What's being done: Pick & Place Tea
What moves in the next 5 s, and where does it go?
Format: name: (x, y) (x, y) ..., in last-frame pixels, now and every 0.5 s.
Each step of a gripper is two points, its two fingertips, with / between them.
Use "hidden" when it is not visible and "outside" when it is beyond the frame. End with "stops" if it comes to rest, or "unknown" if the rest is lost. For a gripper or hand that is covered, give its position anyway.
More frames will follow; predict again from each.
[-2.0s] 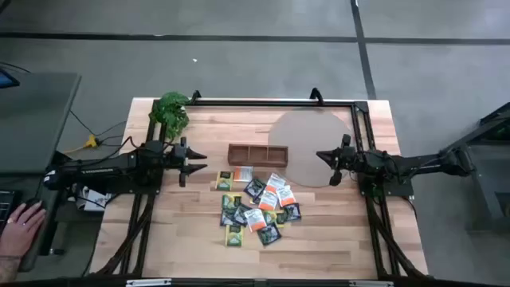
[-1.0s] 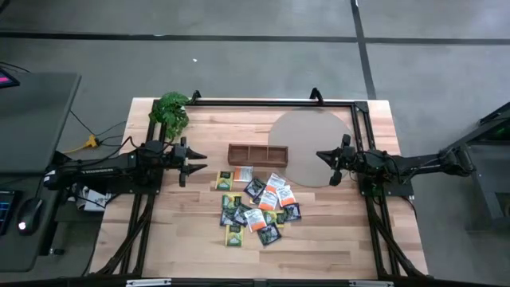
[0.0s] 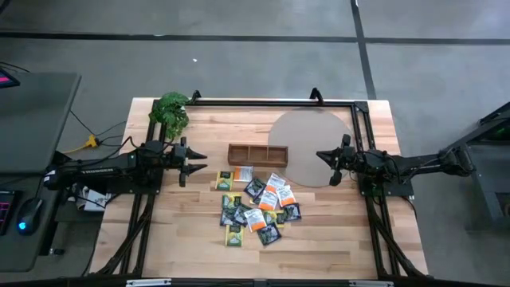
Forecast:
robot's right gripper: (315, 154)/(316, 153) (315, 154)/(316, 153) (315, 154)/(316, 153) (315, 154)/(316, 153) (316, 153)/(316, 153) (318, 142)/(318, 142) (293, 148)/(293, 148) (295, 175)/(295, 175) (288, 185)/(288, 184) (290, 190)/(288, 182) (290, 190)/(288, 182)

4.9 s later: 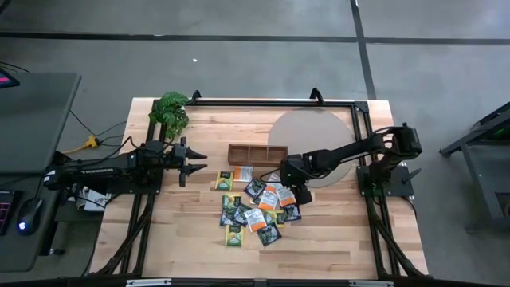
white and orange tea bag: (285, 195) (285, 195) (285, 195) (283, 195) (283, 195) (281, 182) (279, 166) (277, 151) stops
robot's right gripper: (291, 190)/(289, 182) (289, 193)/(287, 184) (286, 193)/(283, 185) (287, 193)/(285, 186) (286, 190)/(286, 188) (286, 189)/(286, 189) (280, 166)/(280, 165) (280, 147)/(280, 147) stops

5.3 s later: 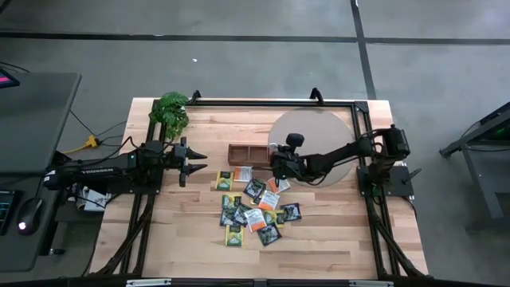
robot's right gripper: (278, 146)/(279, 146) (276, 145)/(278, 142) (275, 148)/(276, 145) (275, 147)/(277, 142) (284, 154)/(290, 146) (292, 178)/(298, 172) (286, 187)/(296, 180) (285, 186)/(295, 179) (281, 190)/(291, 183) (283, 187)/(291, 183) (285, 186)/(292, 182)

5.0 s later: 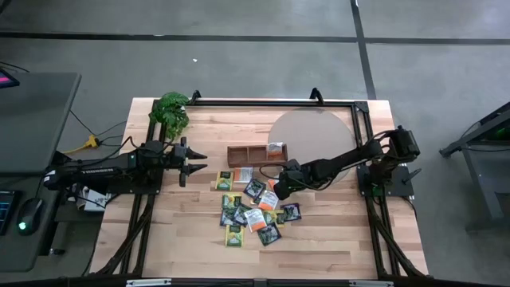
white and orange tea bag: (279, 183) (279, 183) (280, 183) (277, 183) (276, 183) (275, 182) (278, 175) (277, 161) (275, 150) stops
robot's right gripper: (285, 186)/(292, 182) (286, 184)/(292, 181) (289, 182)/(292, 181) (289, 180)/(289, 180) (278, 186)/(278, 186) (281, 182)/(281, 182) (281, 171)/(281, 171) (283, 151)/(283, 151) (281, 143)/(281, 143) stops

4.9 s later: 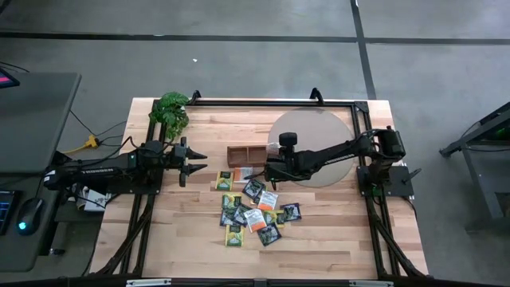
robot's right gripper: (282, 147)/(282, 147) (280, 149)/(280, 149) (280, 150)/(280, 150) (281, 152)/(280, 146) (281, 152)/(280, 145) (269, 153)/(269, 144) (248, 186)/(248, 175) (245, 189)/(245, 178) (245, 185)/(245, 175) stops

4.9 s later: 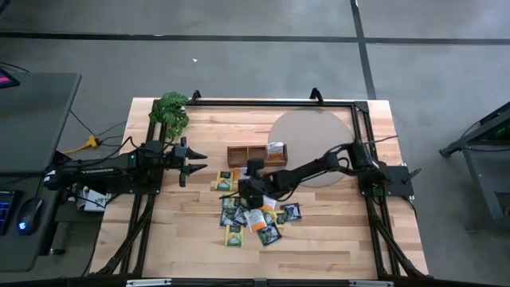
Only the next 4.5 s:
white and orange tea bag: (243, 175) (243, 175) (243, 175) (243, 175) (243, 175) (243, 175) hidden hidden (253, 165) (269, 154)
robot's right gripper: (245, 183)/(245, 174) (249, 183)/(249, 173) (253, 184)/(253, 174) (254, 183)/(255, 173) (256, 184)/(257, 175) (257, 181)/(258, 178) (255, 181)/(255, 181) (251, 177)/(251, 177) (259, 163)/(259, 163) (276, 154)/(276, 154)

